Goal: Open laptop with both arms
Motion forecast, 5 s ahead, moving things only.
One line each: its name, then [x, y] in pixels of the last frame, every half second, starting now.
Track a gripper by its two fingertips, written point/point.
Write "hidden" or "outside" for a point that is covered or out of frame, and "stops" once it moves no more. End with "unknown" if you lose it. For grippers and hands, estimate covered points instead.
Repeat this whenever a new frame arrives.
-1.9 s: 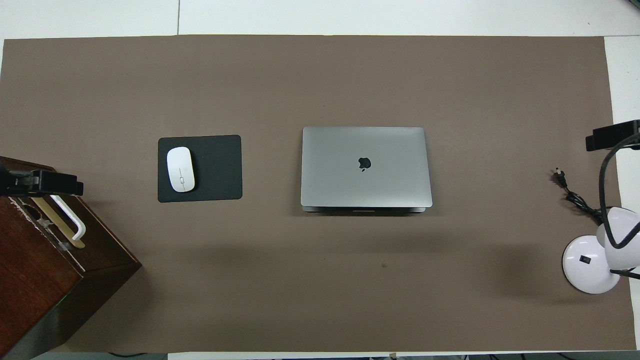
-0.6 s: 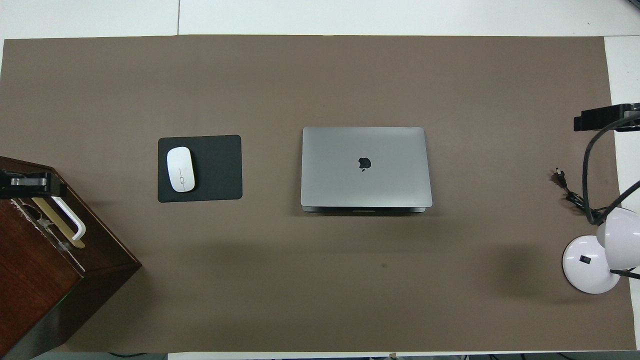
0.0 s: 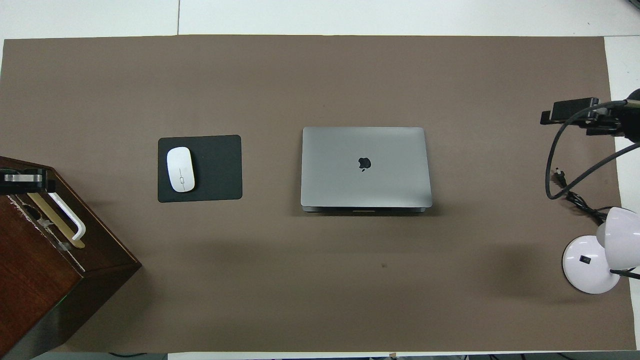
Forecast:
robot's left gripper: [50, 185]/[49, 185] [53, 159]/[53, 159] [95, 159]/[94, 159] [147, 172]/[147, 172] [195, 182]/[195, 182] [238, 195]/[238, 195] [273, 204]/[272, 204] [295, 217]/[294, 216] [300, 216]/[299, 216] [306, 209]/[306, 209] [310, 205]/[309, 205]
robot's right gripper: [588, 128]/[544, 118] [531, 150]/[504, 121] [484, 184]/[464, 150] [456, 198]/[439, 166] [427, 211]/[412, 180] [402, 225]/[386, 196] [397, 226]/[382, 197] [396, 222]/[381, 194] [395, 219]/[380, 191] stops

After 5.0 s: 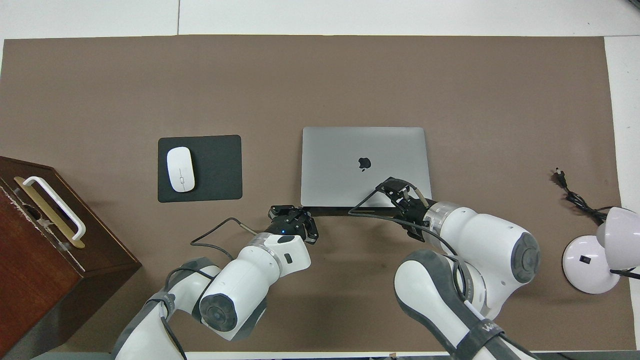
silver laptop: [366, 169] [366, 169] [366, 169] [366, 169] [366, 169] [366, 169] [365, 169] [366, 160] [367, 154] stops
robot's right gripper: [395, 216]/[379, 188] [395, 216]/[379, 188] [395, 216]/[379, 188] [392, 206]/[377, 178] [388, 199]/[373, 170] [379, 169]/[365, 138] [373, 142]/[361, 110] [368, 112]/[357, 76] [376, 85]/[368, 46] [347, 90]/[339, 49] [366, 58]/[350, 16]

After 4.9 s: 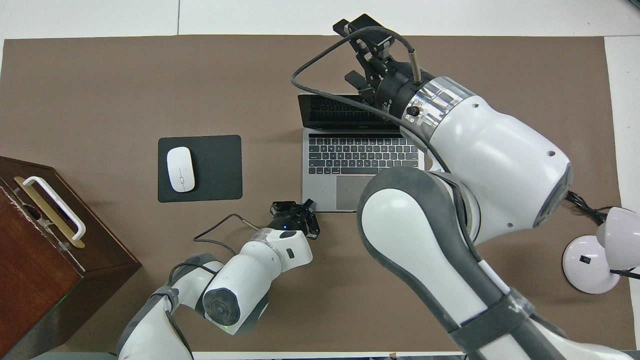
robot's left gripper: [311, 201]/[311, 201] [305, 192]/[305, 192] [298, 185]/[298, 185] [275, 178]/[275, 177] [232, 171]/[232, 171] [185, 168]/[169, 165] [139, 165]/[91, 163] [73, 164]/[21, 169] [41, 174]/outside [31, 174]/outside [32, 174]/outside
robot's right gripper: [350, 72]/[340, 26] [427, 48]/[396, 31] [510, 82]/[469, 84] [622, 130]/[569, 136] outside/[619, 169] [629, 159]/[569, 156] [629, 146]/[569, 143] [635, 139]/[574, 136] [634, 137]/[574, 134] [626, 136]/[568, 133] [627, 137]/[569, 133]

